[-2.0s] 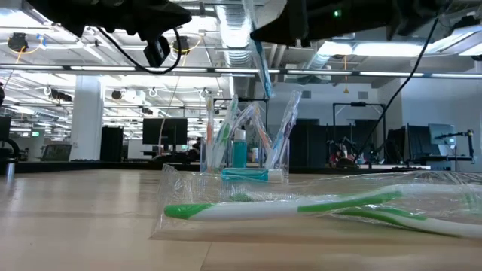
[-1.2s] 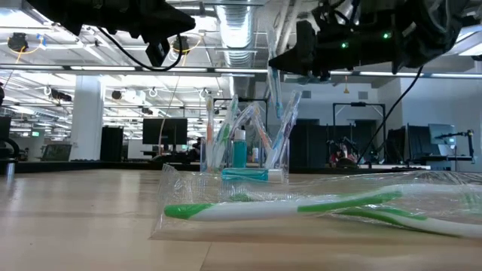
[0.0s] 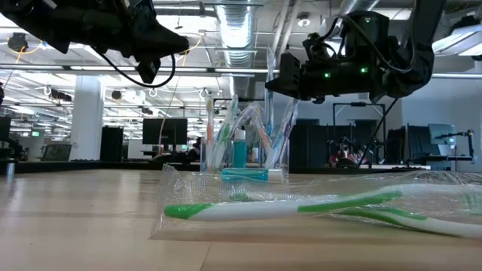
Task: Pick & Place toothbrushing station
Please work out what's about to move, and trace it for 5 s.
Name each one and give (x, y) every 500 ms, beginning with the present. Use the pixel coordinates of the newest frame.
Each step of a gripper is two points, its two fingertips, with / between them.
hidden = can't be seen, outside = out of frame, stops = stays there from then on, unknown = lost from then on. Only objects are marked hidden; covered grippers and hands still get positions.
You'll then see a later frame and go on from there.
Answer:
wrapped blue toothbrush: (270, 93) (270, 96) (269, 107) (266, 116) (265, 122) (265, 128) stops
robot's right gripper: (267, 87)/(267, 87) (267, 91)/(267, 91) (264, 102)/(265, 102) (263, 110)/(263, 111) (261, 123)/(262, 123) (259, 125)/(261, 126) (259, 125)/(263, 126) (261, 112)/(270, 113) (261, 90)/(267, 93) (264, 92)/(267, 96) (265, 106)/(267, 110)

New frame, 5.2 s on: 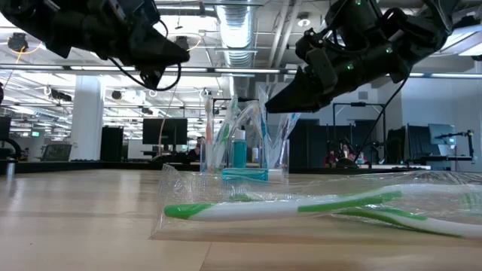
robot's left gripper: (189, 55)/(189, 54) (202, 88)/(202, 87) (220, 116)/(218, 114) (235, 129)/(232, 133) (232, 148)/(230, 157) (233, 151)/(231, 157) (237, 164)/(234, 171) (250, 179)/(248, 189) (237, 178)/(235, 185) (237, 179)/(236, 184) (236, 176)/(235, 180)

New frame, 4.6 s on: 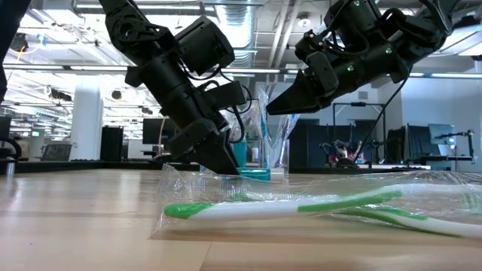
small teal mouthwash bottle: (254, 175) (251, 167) (255, 139) (255, 130) (255, 105) (254, 80) (254, 70) (253, 70) stops
robot's left gripper: (238, 179)/(236, 184) (236, 171)/(236, 175) (243, 142)/(243, 144) (243, 133)/(243, 134) (242, 76)/(243, 72) (242, 76)/(243, 72) (242, 76)/(243, 72) (241, 76)/(242, 73) (241, 76)/(242, 73) (241, 77)/(243, 72) (231, 62)/(233, 53)
robot's right gripper: (266, 109)/(268, 112) (266, 109)/(267, 112) (264, 100)/(264, 104) (268, 75)/(267, 81) (267, 66)/(267, 74) (267, 55)/(266, 64) (268, 57)/(266, 66) stops

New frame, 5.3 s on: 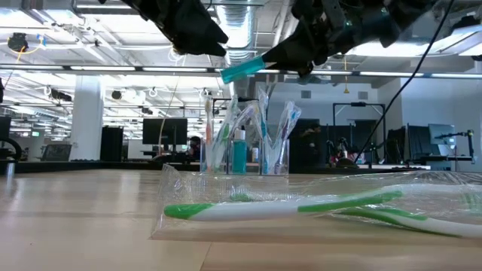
small teal mouthwash bottle: (248, 68) (258, 79) (269, 83) (271, 87) (264, 103) (259, 113) (260, 113) (259, 115) (258, 118) (258, 126) (256, 131)
robot's left gripper: (225, 53)/(227, 41) (224, 56)/(226, 44) (224, 52)/(225, 39) (225, 49)/(226, 36) (230, 60)/(232, 48) (222, 77)/(223, 67) (224, 74)/(225, 64) stops
robot's right gripper: (263, 59)/(262, 64) (270, 68)/(270, 72) (279, 72)/(279, 75) (280, 77)/(281, 80) (269, 96)/(270, 97) (261, 100)/(261, 101) (267, 101)/(267, 103) (265, 106)/(265, 107) (263, 107)/(263, 108) (264, 115)/(264, 116) (260, 117)/(261, 118)

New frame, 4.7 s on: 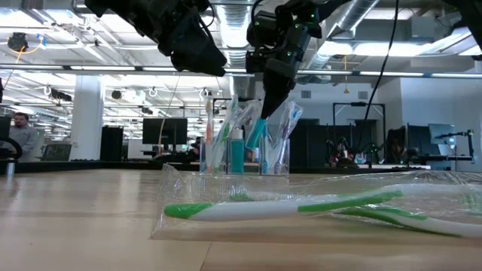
small teal mouthwash bottle: (258, 129) (255, 132) (253, 134) (248, 146) (246, 154) stops
robot's left gripper: (224, 73)/(225, 63) (224, 73)/(225, 64) (224, 73)/(225, 63) (224, 74)/(225, 64) (224, 74)/(225, 64) (220, 80)/(221, 71) (218, 84)/(219, 75) (214, 90)/(214, 82) (223, 76)/(224, 66) (221, 62)/(216, 45) (234, 90)/(229, 65)
robot's right gripper: (264, 118)/(264, 119) (261, 117)/(261, 118) (259, 116)/(259, 117) (258, 115)/(259, 117) (259, 114)/(259, 116) (258, 102)/(256, 107) (264, 93)/(261, 97) (270, 70)/(269, 70) (319, 66)/(319, 66) (321, 93)/(321, 93) (312, 95)/(312, 95)

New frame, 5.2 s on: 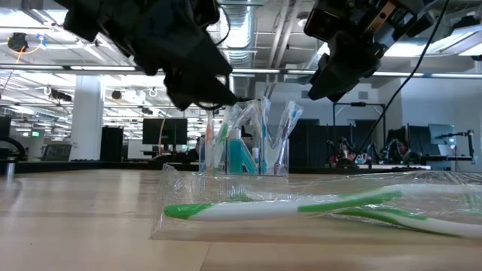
wrapped green and white toothbrush: (324, 203) (324, 203) (324, 203) (324, 203) (326, 202) (328, 196) (321, 181) (253, 93) (217, 56) (218, 26) hidden
robot's left gripper: (235, 101)/(229, 73) (280, 114)/(276, 77) (279, 169)/(280, 139) (238, 197)/(225, 168) (216, 214)/(207, 204) (214, 207)/(214, 206) (210, 181)/(210, 180) (172, 95)/(172, 95) (164, 67)/(164, 67) (172, 31)/(172, 31) outside
robot's right gripper: (311, 95)/(311, 95) (309, 105)/(309, 105) (307, 107)/(307, 107) (307, 106)/(307, 106) (305, 105)/(305, 106) (304, 105)/(304, 105) (302, 103)/(302, 103) (297, 97)/(297, 97) (286, 83)/(286, 84) (260, 45)/(260, 45) outside

